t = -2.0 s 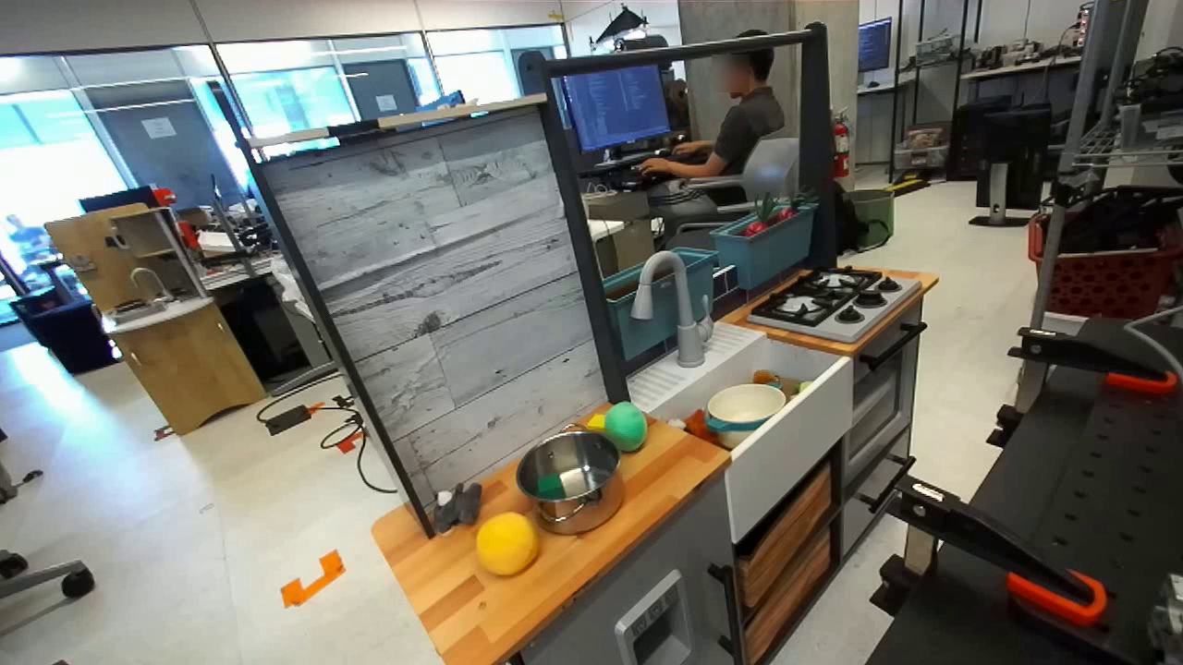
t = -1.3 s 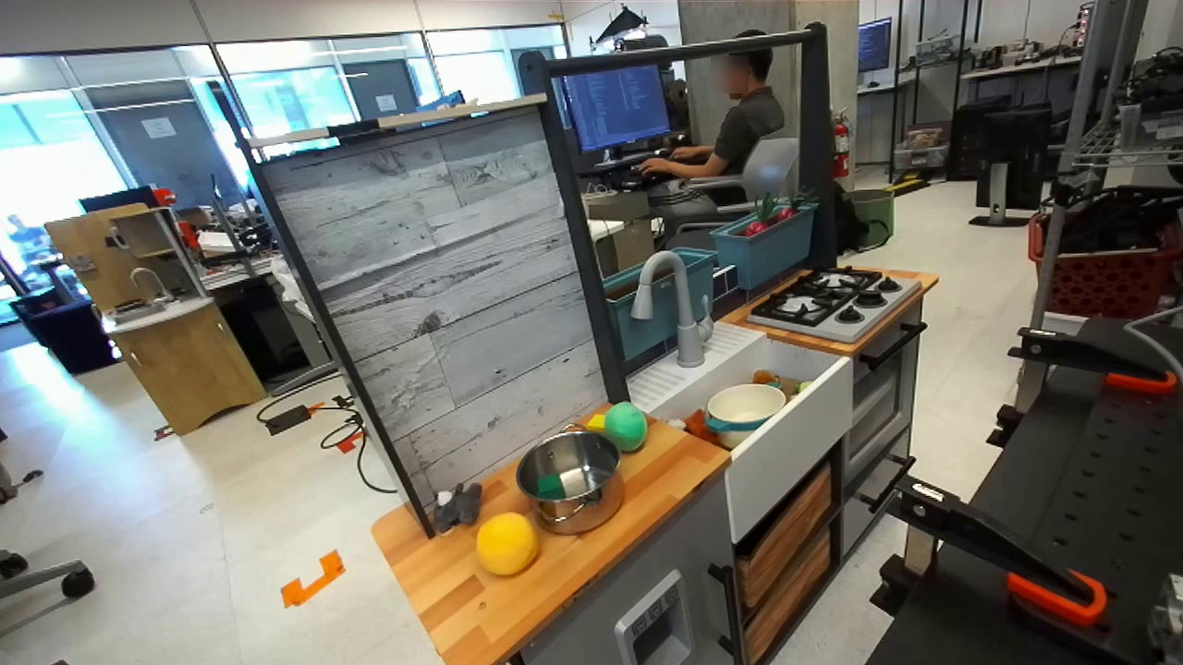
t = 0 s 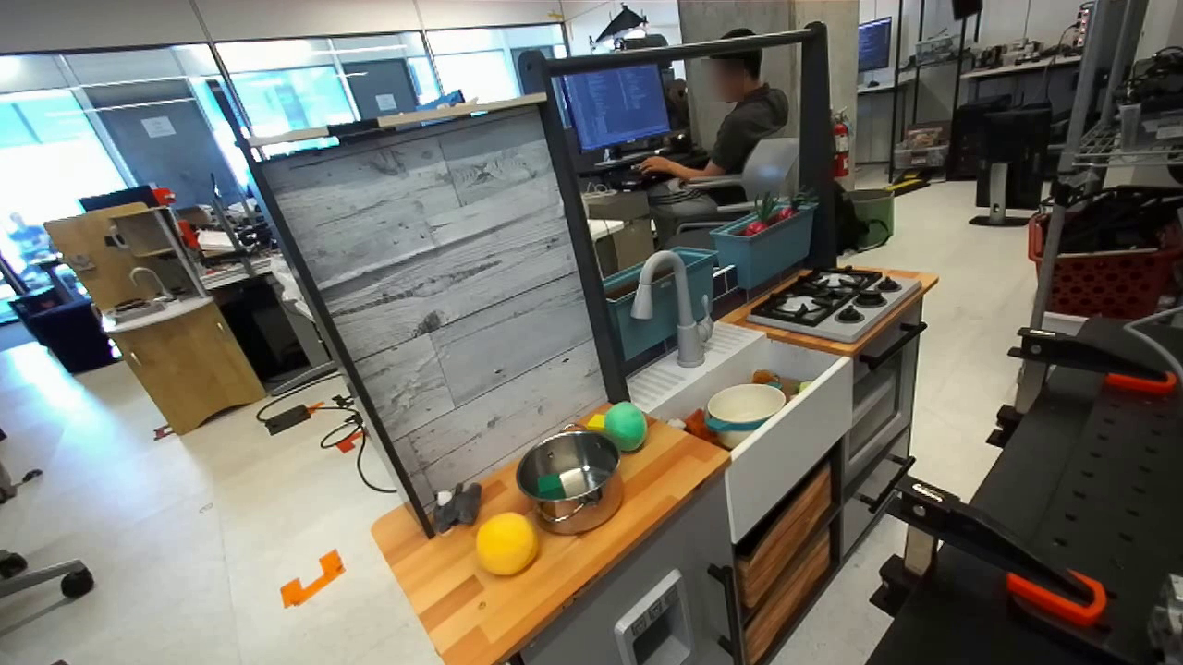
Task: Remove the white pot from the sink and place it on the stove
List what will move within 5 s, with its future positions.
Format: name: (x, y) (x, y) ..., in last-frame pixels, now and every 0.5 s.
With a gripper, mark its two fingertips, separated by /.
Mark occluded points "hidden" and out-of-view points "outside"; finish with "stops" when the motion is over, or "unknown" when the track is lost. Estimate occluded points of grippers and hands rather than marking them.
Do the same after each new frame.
gripper: outside/(971, 13) (877, 98)/(892, 108) (826, 175)/(852, 175) (790, 251)/(807, 258) (791, 310)/(793, 328) (812, 337)/(806, 361) (794, 341)/(779, 366) (814, 348)/(788, 372) (839, 358)/(804, 384) (817, 356)/(781, 381) (821, 363)/(785, 389)

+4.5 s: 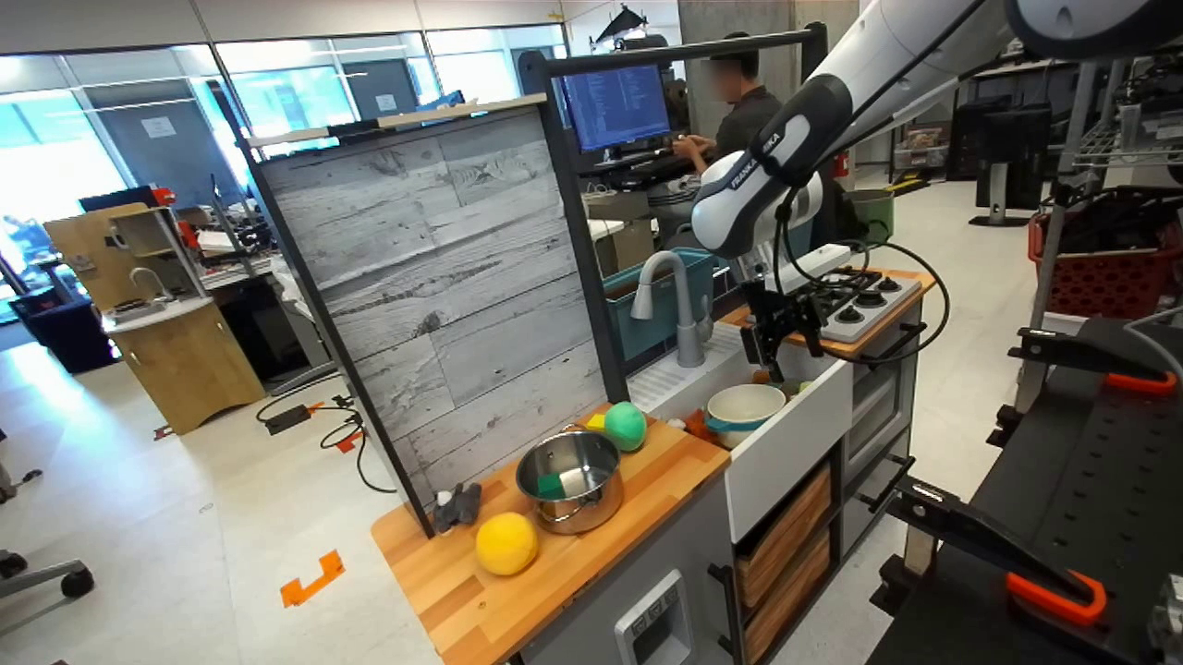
gripper: (818, 356)/(782, 381) (820, 362)/(784, 388) (830, 369)/(792, 395) (827, 368)/(789, 393) (822, 364)/(787, 390) (820, 371)/(783, 395) (818, 374)/(780, 397) (808, 388)/(767, 406) (804, 397)/(780, 408) (793, 401)/(786, 404) (780, 401)/(777, 402)

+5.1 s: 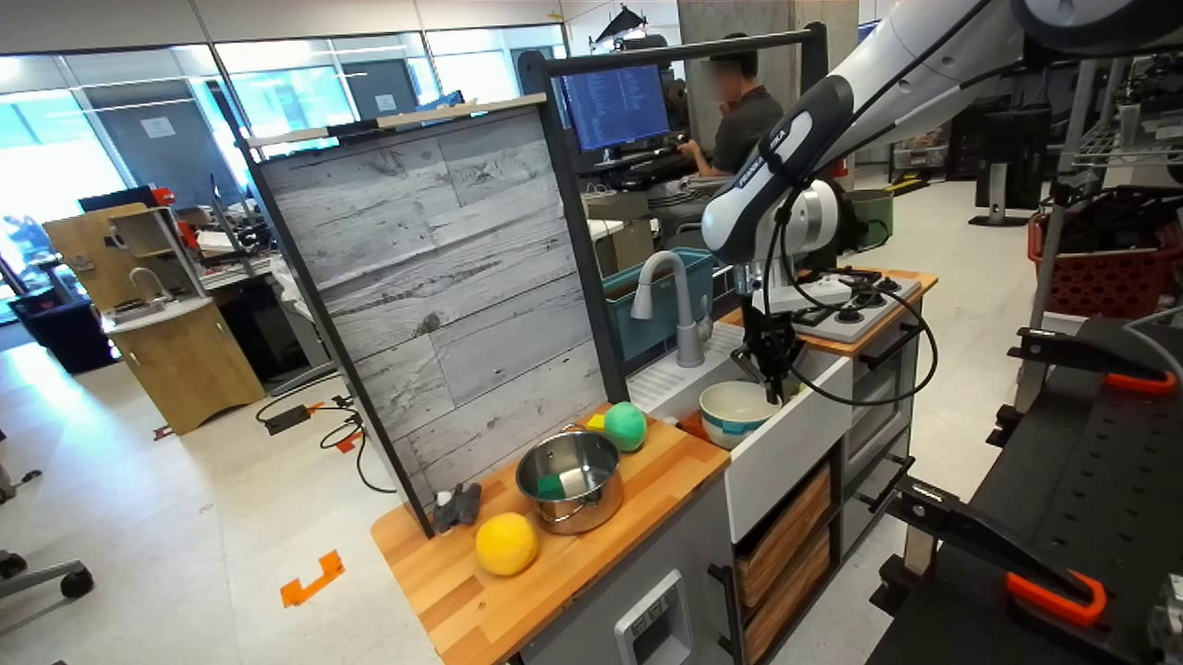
white pot with teal rim: (739, 410) (748, 355) (791, 299) (806, 255) (812, 248) (819, 257) (826, 266) stops
gripper: (779, 402)/(776, 403) (786, 344)/(783, 344) (834, 285)/(831, 285) (848, 247)/(844, 248) (851, 229)/(847, 229) (862, 240)/(859, 240) (869, 258)/(865, 258) (873, 264)/(869, 265) (875, 257)/(872, 258) (883, 259)/(865, 259) (900, 258)/(854, 258)

